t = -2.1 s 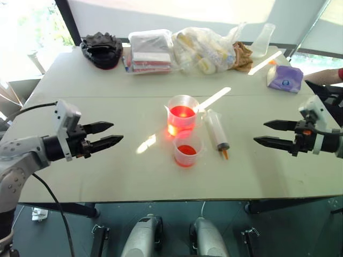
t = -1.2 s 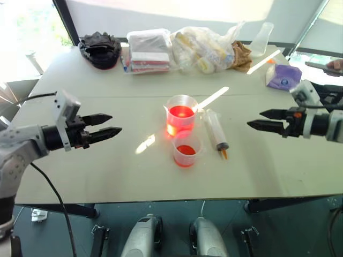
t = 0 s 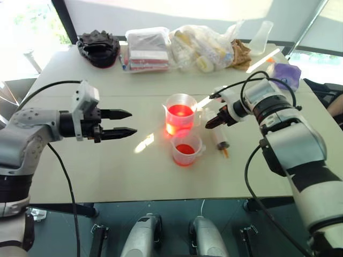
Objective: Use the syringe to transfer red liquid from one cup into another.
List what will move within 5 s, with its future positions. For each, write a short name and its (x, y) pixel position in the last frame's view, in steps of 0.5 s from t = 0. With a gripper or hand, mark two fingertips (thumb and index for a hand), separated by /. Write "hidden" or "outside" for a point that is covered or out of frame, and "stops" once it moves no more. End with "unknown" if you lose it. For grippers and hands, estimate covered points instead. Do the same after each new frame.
clear syringe with orange tip: (217, 131) (227, 115) (195, 57) (175, 74) (173, 86) (174, 87) (177, 86) (181, 86) (181, 85) (175, 83) (193, 63)
left gripper: (132, 115)/(137, 131) (126, 108)/(132, 123) (131, 67)/(139, 80) (147, 21)/(157, 36) (167, 34)/(175, 52) (176, 48)/(178, 55) (179, 49)/(182, 54) (183, 50)/(185, 54) (181, 44)/(184, 49) (168, 27)/(176, 46) (132, 63)/(140, 76)
right gripper: (215, 120)/(205, 127) (222, 106)/(216, 111) (200, 43)/(185, 50) (181, 63)/(166, 70) (178, 77)/(163, 83) (180, 78)/(165, 85) (184, 78)/(169, 84) (188, 79)/(173, 85) (187, 80)/(172, 86) (182, 79)/(166, 85) (198, 58)/(184, 65)
bystander's hand: outside outside outside outside outside outside outside (338, 120)/(334, 123) (334, 117)/(330, 117) stops

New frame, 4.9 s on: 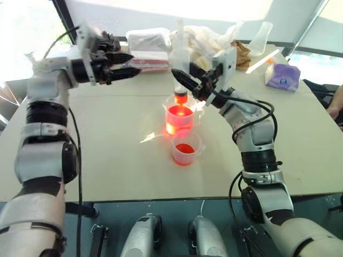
clear syringe with orange tip: (181, 67) (243, 49) (230, 93) (210, 90) (190, 87) (188, 88) (187, 89) (188, 90) (188, 92) (188, 96) (201, 82)
left gripper: (133, 56)/(141, 70) (125, 88)/(136, 99) (129, 109)/(141, 120) (153, 67)/(162, 82) (177, 25)/(183, 44) (178, 22)/(184, 42) (185, 22)/(189, 43) (195, 36)/(196, 42) (193, 42)/(194, 48) (195, 50)/(195, 58) (174, 39)/(176, 51)
right gripper: (187, 63)/(171, 70) (242, 40)/(234, 43) (230, 85)/(222, 90) (213, 84)/(201, 88) (195, 82)/(180, 87) (193, 83)/(178, 87) (192, 84)/(177, 89) (193, 85)/(178, 90) (192, 85)/(177, 92) (193, 86)/(178, 93) (207, 71)/(192, 77)
bystander's hand: (335, 118)/(331, 118) outside outside outside outside outside (332, 114)/(327, 114) (323, 109)/(315, 103) (327, 110)/(320, 107) (329, 110)/(324, 109) (329, 111)/(324, 110)

